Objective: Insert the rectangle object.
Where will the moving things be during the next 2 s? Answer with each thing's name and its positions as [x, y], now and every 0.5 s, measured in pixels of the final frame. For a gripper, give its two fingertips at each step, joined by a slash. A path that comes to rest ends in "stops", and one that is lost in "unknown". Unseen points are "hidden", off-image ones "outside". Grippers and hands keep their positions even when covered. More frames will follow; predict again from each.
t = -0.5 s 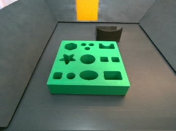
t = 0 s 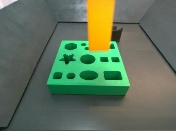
orange rectangular block: [101, 19] [112, 42] [119, 50] [121, 53] [120, 52]
robot gripper: outside [97, 34]/[128, 33] [106, 43]/[135, 43] [109, 46]/[137, 47] [108, 46]/[136, 46]

